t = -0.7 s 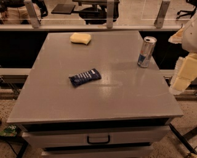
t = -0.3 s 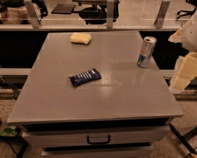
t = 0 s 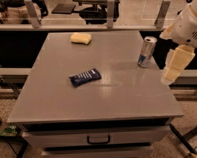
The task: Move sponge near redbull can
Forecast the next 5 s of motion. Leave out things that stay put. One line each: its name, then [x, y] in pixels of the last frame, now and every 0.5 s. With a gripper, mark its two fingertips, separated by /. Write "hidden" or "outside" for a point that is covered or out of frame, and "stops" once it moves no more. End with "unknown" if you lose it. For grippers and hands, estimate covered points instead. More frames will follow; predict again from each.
robot gripper: [165, 82]/[161, 36] [145, 66]/[143, 25] [127, 58]/[128, 22] [111, 54]/[114, 23] [99, 51]/[104, 24] [92, 49]/[99, 25] [86, 48]/[95, 27] [80, 48]/[92, 30] [76, 48]/[91, 33] [76, 48]/[91, 34] [76, 50]/[91, 36]

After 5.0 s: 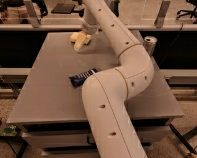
robot gripper: [76, 50]/[91, 36] [78, 48]/[88, 41] [81, 45]/[86, 42] [83, 41]/[85, 41] [83, 39]/[84, 39] [79, 42]/[84, 39] [76, 44]/[83, 38] [73, 42]/[82, 35] [70, 39]/[80, 31] [68, 37]/[80, 28] outside

